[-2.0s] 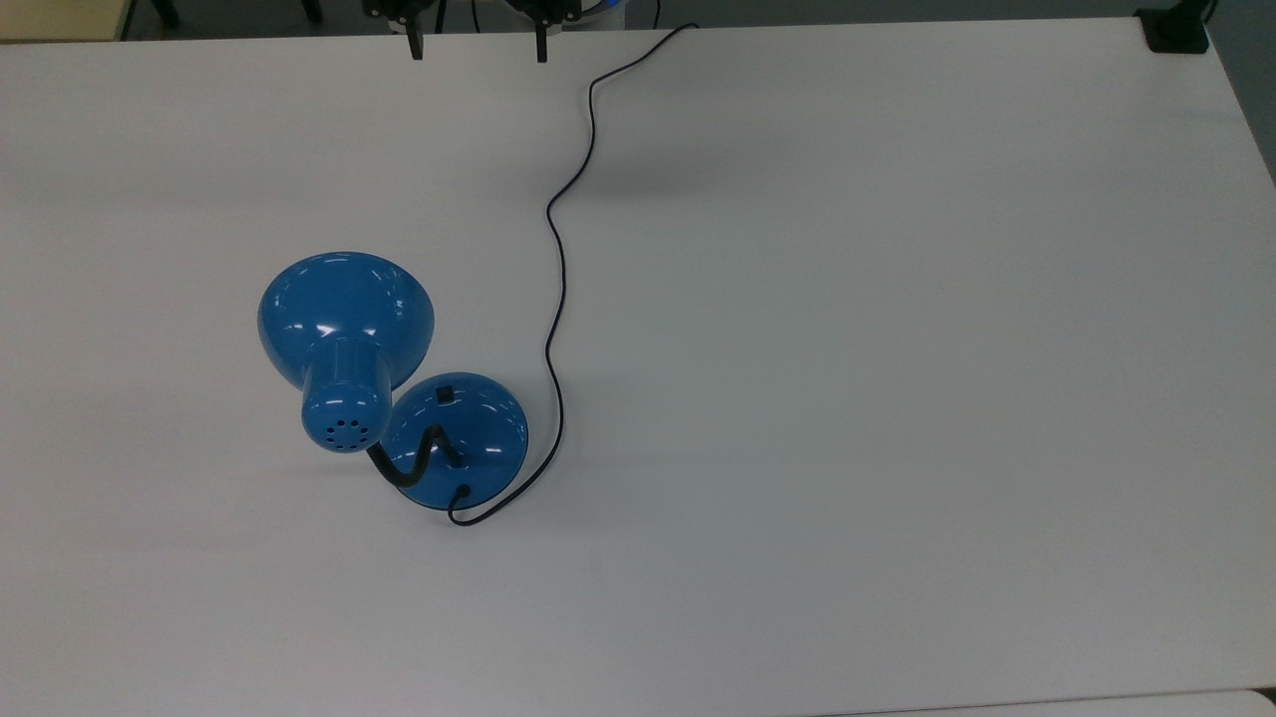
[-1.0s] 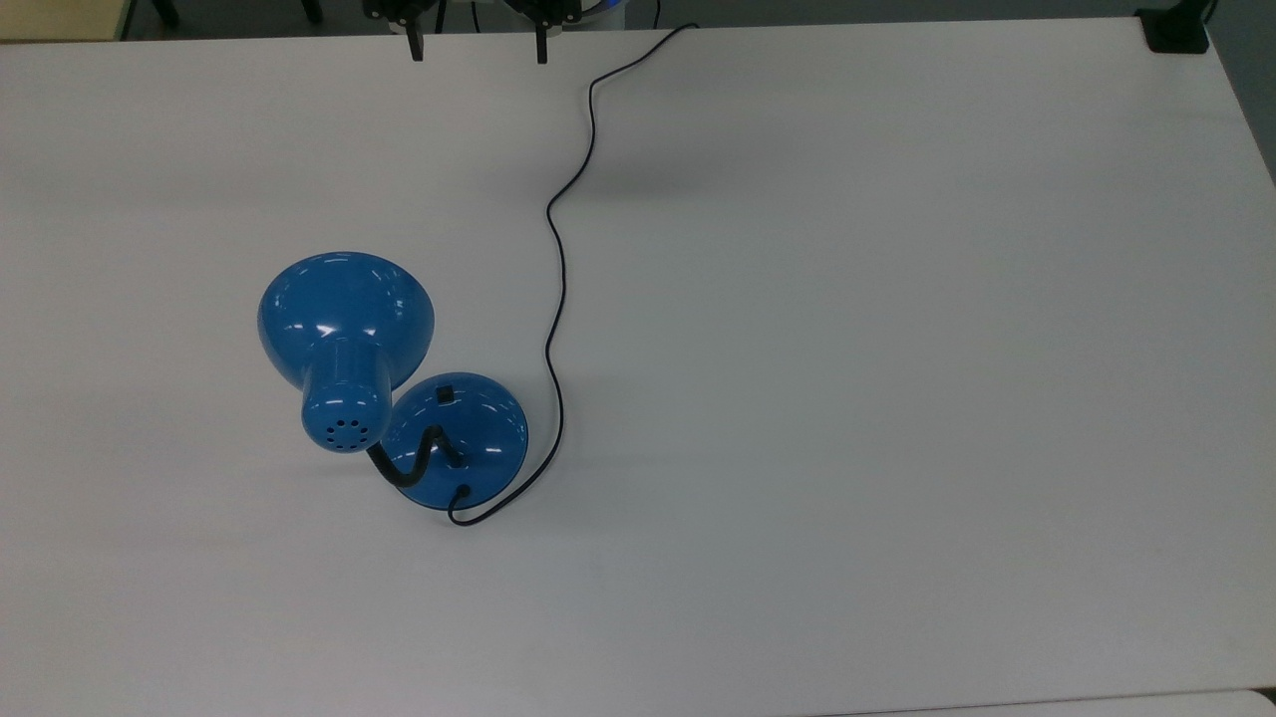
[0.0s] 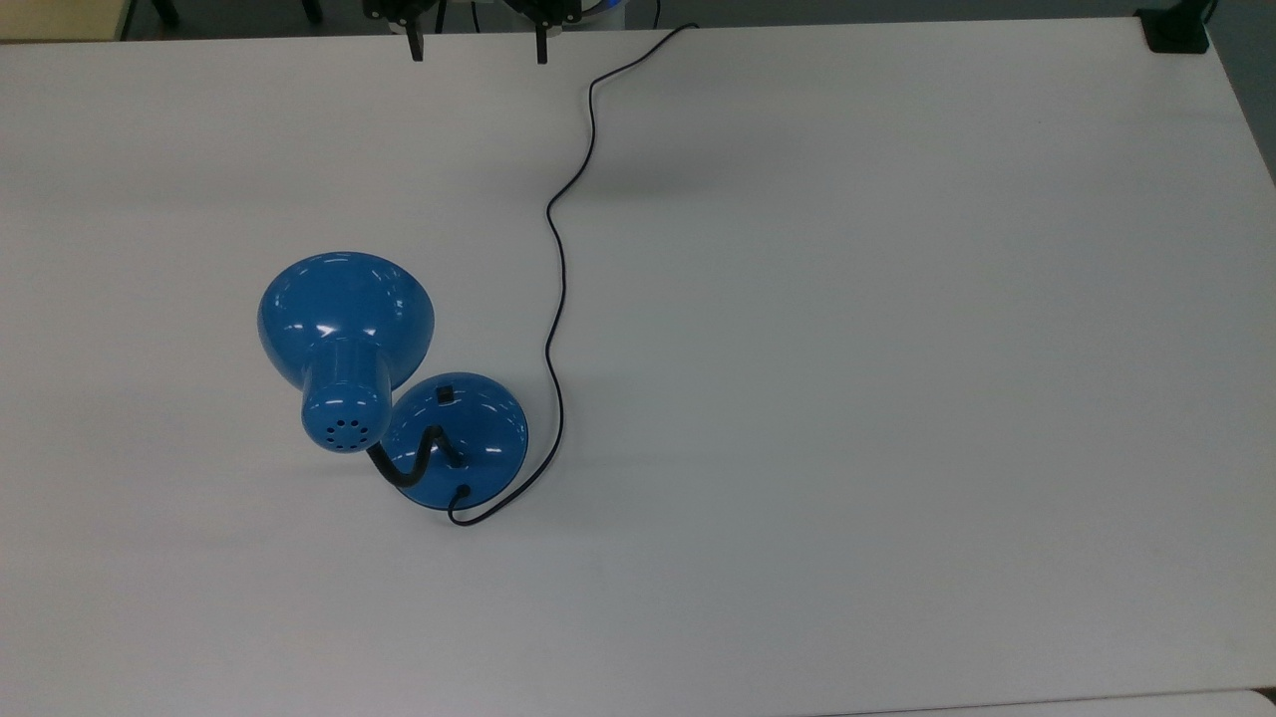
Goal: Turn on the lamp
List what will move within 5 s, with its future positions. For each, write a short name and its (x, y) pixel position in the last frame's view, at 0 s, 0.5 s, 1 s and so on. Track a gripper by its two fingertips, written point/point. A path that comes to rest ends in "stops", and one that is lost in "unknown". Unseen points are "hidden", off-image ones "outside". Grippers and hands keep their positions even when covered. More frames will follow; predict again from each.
black robot gripper: (419, 60)/(542, 62) (419, 60)/(542, 62) (419, 60)/(542, 62) (419, 60)/(542, 62) (445, 70)/(521, 72) (475, 75)/(494, 75) (481, 79)/(490, 79) (469, 131)/(479, 131) (448, 234)/(456, 234) (441, 326)/(449, 326) (441, 364)/(449, 364)

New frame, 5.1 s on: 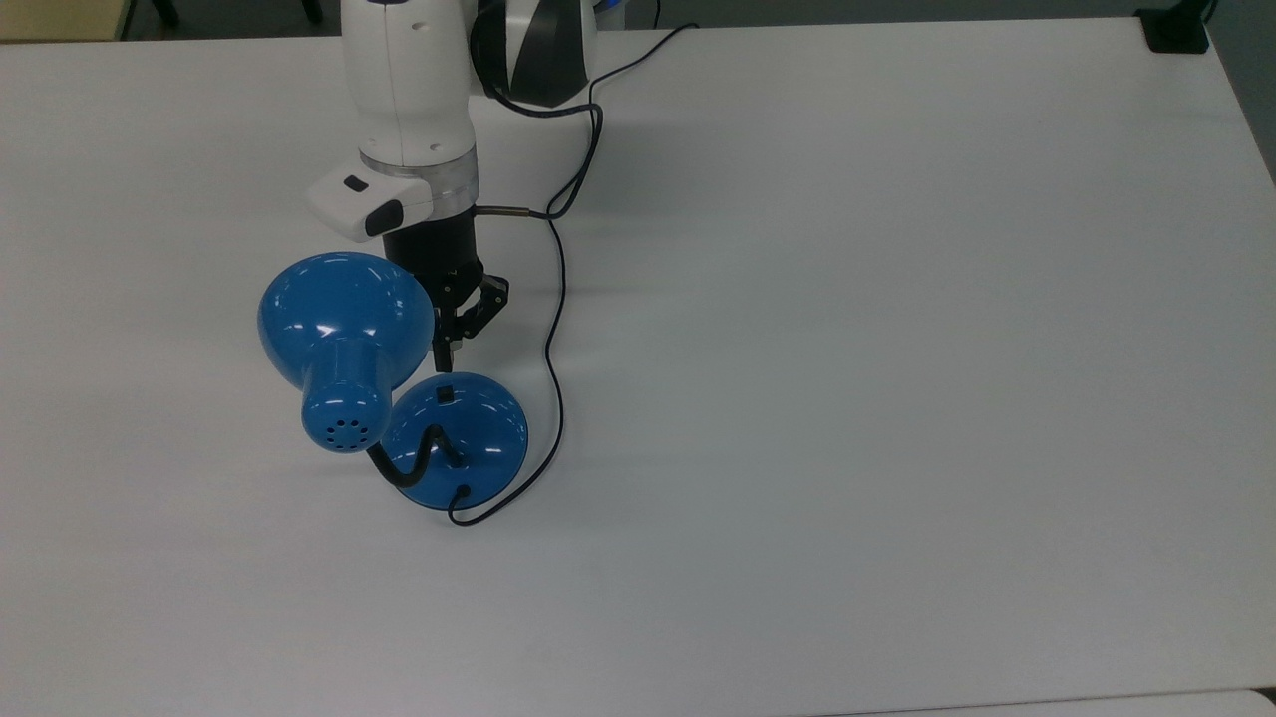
black robot gripper: (441, 370)/(449, 370) (438, 388)/(446, 388) (434, 398)/(443, 398) (436, 407)/(445, 407) (436, 407)/(445, 406) (461, 352)/(469, 351) (500, 234)/(518, 234) (475, 124)/(532, 124) (422, 89)/(546, 92) (404, 75)/(530, 79) (396, 67)/(523, 72)

